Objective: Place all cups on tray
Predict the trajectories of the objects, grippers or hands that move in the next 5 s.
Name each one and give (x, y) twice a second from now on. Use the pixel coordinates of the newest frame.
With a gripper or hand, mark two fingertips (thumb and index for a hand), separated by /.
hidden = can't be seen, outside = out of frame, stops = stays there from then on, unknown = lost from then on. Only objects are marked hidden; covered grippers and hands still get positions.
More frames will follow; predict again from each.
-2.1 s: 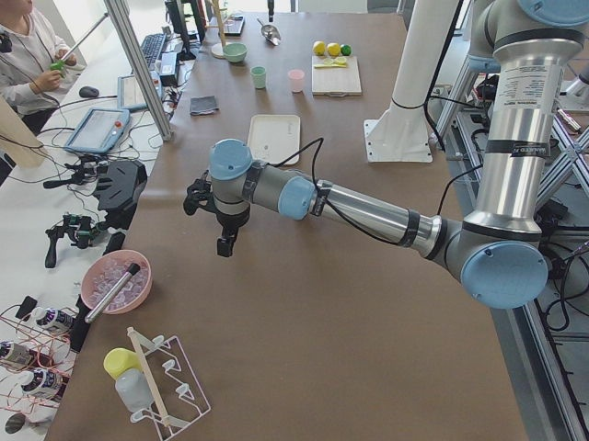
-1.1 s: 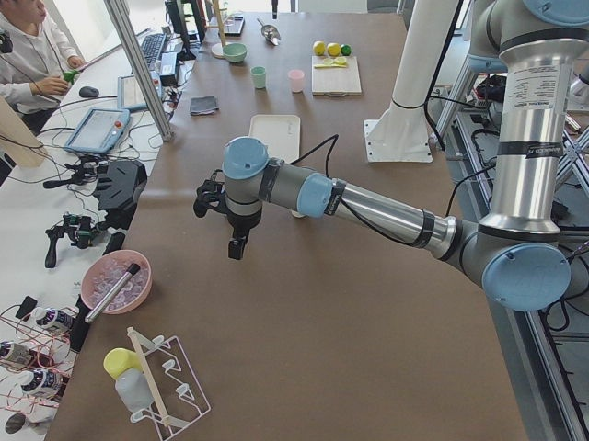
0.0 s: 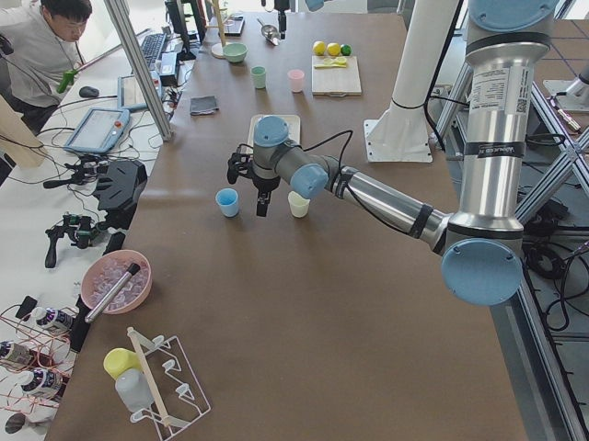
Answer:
pink cup: (296, 81) (296, 81) (296, 81) (293, 84) (288, 89) (283, 94) hidden hidden hidden hidden hidden
cream cup: (299, 203) (299, 203) (299, 203) (299, 203) (299, 203) (299, 203) (294, 185) (288, 165) (283, 154) (279, 151) (276, 148)
left gripper: (261, 216)/(262, 212) (271, 207)/(272, 203) (281, 198)/(282, 195) (287, 200)/(288, 195) (291, 205)/(292, 199) (296, 211)/(297, 203) (292, 193)/(293, 186) (287, 171)/(288, 166) (283, 160)/(283, 155) (280, 157)/(280, 151) (275, 155)/(275, 149)
right gripper: (283, 40)/(283, 37) (289, 55)/(289, 52) (295, 71)/(295, 67) (294, 79)/(293, 75) (288, 84)/(287, 80) (283, 89)/(282, 86) (284, 95)/(283, 91) (285, 100)/(284, 96) (277, 94)/(276, 90) (262, 80)/(262, 76) (252, 70)/(252, 66)

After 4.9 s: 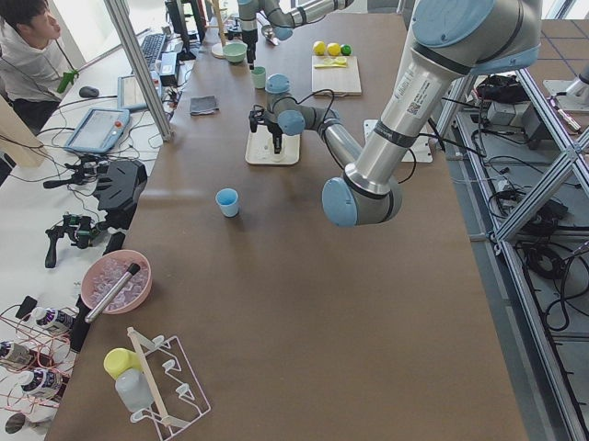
green cup: (259, 77) (259, 77) (259, 77) (262, 89) (267, 106) (271, 120) stops
blue cup: (227, 202) (227, 202) (227, 202) (227, 202) (227, 202) (228, 200) (230, 182) (232, 165) (241, 156) (250, 148) hidden
left gripper: (277, 154)/(277, 148) (269, 157)/(269, 150) (260, 159)/(261, 153) (246, 175)/(248, 167) (229, 195)/(233, 187) (216, 210)/(220, 202) (220, 192)/(224, 185) (225, 173)/(228, 168) (235, 161)/(238, 156) (247, 151)/(248, 146) (243, 162)/(246, 155)
right gripper: (251, 70)/(251, 65) (254, 71)/(254, 66) (258, 71)/(258, 68) (263, 84)/(262, 80) (268, 101)/(267, 97) (272, 115)/(271, 110) (266, 108)/(265, 103) (260, 101)/(259, 96) (258, 89)/(258, 84) (257, 75)/(257, 71) (256, 61)/(256, 57)

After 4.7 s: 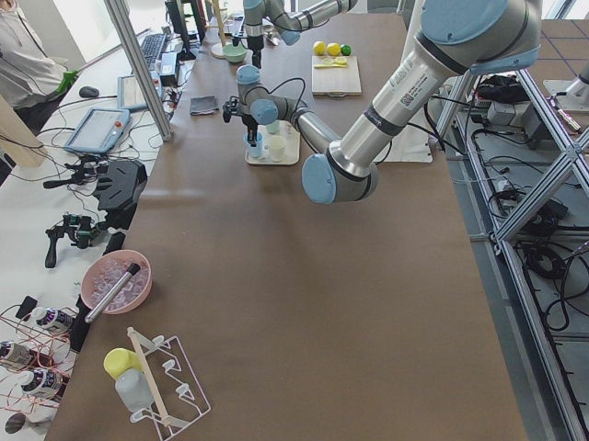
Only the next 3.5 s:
left gripper: (252, 147)/(253, 141) (236, 173)/(240, 165) (219, 200)/(227, 189) (215, 229)/(225, 216) (224, 253)/(234, 237) (227, 250)/(236, 235) (231, 256)/(239, 242) (236, 263)/(242, 248)
right gripper: (257, 70)/(257, 65) (256, 55)/(256, 51) (255, 40)/(255, 36) (257, 29)/(256, 25) (262, 26)/(261, 22) (265, 26)/(264, 22) (271, 25)/(270, 22) (276, 25)/(275, 21)
hand on the right: outside outside outside outside (55, 64)/(59, 72) (69, 65)/(72, 72) stops

